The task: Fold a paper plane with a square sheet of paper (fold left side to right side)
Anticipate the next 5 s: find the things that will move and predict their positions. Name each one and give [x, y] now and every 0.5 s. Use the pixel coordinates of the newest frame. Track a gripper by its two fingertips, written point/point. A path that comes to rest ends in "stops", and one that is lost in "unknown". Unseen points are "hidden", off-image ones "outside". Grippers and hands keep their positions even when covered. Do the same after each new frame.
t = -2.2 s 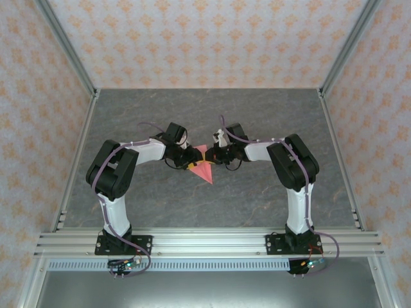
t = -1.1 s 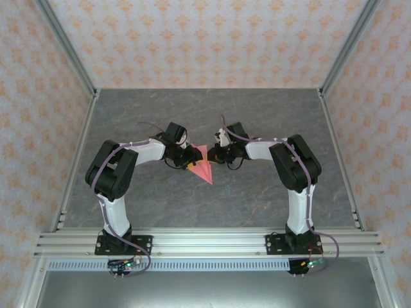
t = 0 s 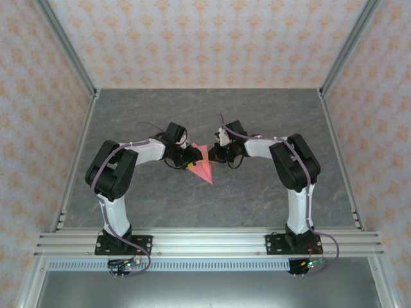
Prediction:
robot's left gripper: [196, 164]/[202, 161] [195, 164]/[202, 160] [199, 150]/[203, 148] [200, 156]/[203, 154] [198, 156]/[201, 154] stops
robot's right gripper: [208, 159]/[208, 160] [208, 160]/[208, 160] [208, 160]/[208, 160] [208, 160]/[208, 161] [208, 160]/[208, 160] [207, 160]/[208, 160] [206, 152]/[211, 152] [198, 173]/[202, 174] [201, 176]/[205, 177] [203, 177]/[207, 178] [204, 180]/[208, 180]

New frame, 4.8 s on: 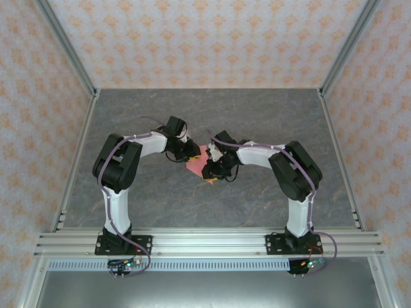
robot's left gripper: [197, 158]/[200, 156] [197, 158]/[200, 156] [197, 158]/[200, 156] [197, 158]/[200, 156] [197, 158]/[200, 157] [196, 157]/[199, 155] [204, 164]/[205, 164] [207, 168]/[207, 168] [205, 168]/[206, 168] [197, 158]/[198, 158] [194, 153]/[194, 153]

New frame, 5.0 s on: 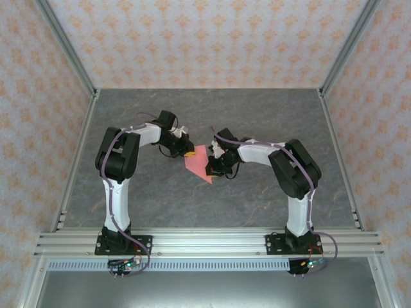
pink folded paper: [198, 162] [198, 161] [198, 161] [199, 162] [200, 162] [201, 157] [206, 129] [210, 118] [211, 121] [213, 124] [214, 133]
robot's left gripper: [194, 153]/[194, 153] [184, 143]/[186, 142] [179, 145]/[185, 140] [192, 160]/[197, 155] [197, 155]/[202, 151] [202, 144]/[203, 144] [204, 104]/[204, 104] [209, 102]/[209, 102] [210, 107]/[210, 107] [199, 117]/[208, 112] [150, 125]/[167, 121]
robot's right gripper: [208, 176]/[209, 177] [208, 176]/[208, 176] [209, 159]/[217, 159] [216, 151]/[226, 151] [217, 150]/[227, 151] [222, 143]/[236, 150] [219, 132]/[225, 139] [210, 125]/[212, 132] [209, 126]/[209, 129] [210, 132]/[210, 133] [214, 141]/[215, 141]

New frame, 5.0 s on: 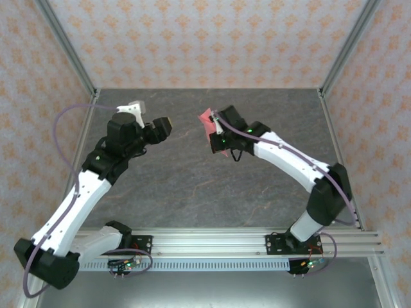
pink folded paper: [214, 133] [214, 142] [214, 150] [215, 159] [215, 158] [216, 159] [209, 157] [213, 160] [213, 164] [213, 161] [213, 160]
robot's left gripper: [151, 125]/[168, 121] [128, 128]/[148, 122] [128, 129]/[148, 123] [155, 138]/[173, 132] [191, 155]/[203, 149] [205, 148]/[206, 147] [204, 144]/[204, 144] [207, 147]/[207, 147] [207, 149]/[207, 149] [193, 146]/[203, 145] [203, 162]/[216, 170]
robot's right gripper: [214, 141]/[215, 141] [219, 153]/[220, 152] [217, 166]/[220, 159] [205, 173]/[221, 159] [230, 142]/[247, 148] [231, 143]/[240, 150] [225, 146]/[231, 150] [221, 148]/[225, 151] [222, 153]/[223, 154] [224, 153]/[225, 153] [225, 145]/[225, 145]

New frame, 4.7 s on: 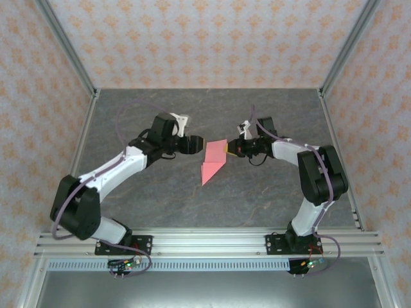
pink folded paper: [213, 159] [213, 160] [214, 161] [213, 162] [214, 162] [216, 162] [218, 159] [222, 157] [226, 157] stops
robot's left gripper: [189, 141]/[202, 143] [207, 171]/[220, 181] [208, 169]/[219, 178] [208, 171]/[216, 177] [210, 174]/[213, 176] [214, 175]/[214, 175] [217, 167]/[217, 167] [226, 165]/[226, 165] stops
robot's right gripper: [225, 150]/[225, 151] [225, 149]/[225, 149] [225, 152]/[225, 153] [224, 153]/[224, 153] [224, 153]/[224, 154] [229, 139]/[238, 145] [244, 142]/[258, 149] [231, 152]/[241, 158] [231, 153]/[239, 158] [229, 153]/[235, 158] [229, 154]/[235, 159]

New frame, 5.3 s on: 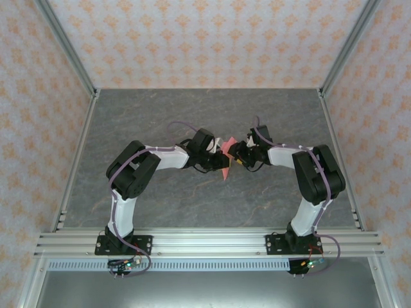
robot's left gripper: [228, 166]/[230, 166] [216, 160]/[223, 158] [218, 154]/[224, 151] [223, 152]/[225, 151] [224, 152]/[224, 152] [223, 153]/[223, 153] [223, 153]/[223, 153] [224, 150]/[224, 150] [223, 153]/[223, 152] stops
robot's right gripper: [229, 154]/[235, 159] [229, 154]/[235, 159] [229, 154]/[235, 159] [229, 154]/[235, 159] [228, 152]/[236, 159] [229, 131]/[240, 141] [225, 134]/[236, 145] [224, 135]/[236, 146] [224, 136]/[236, 146] [224, 136]/[235, 146] [226, 134]/[239, 144]

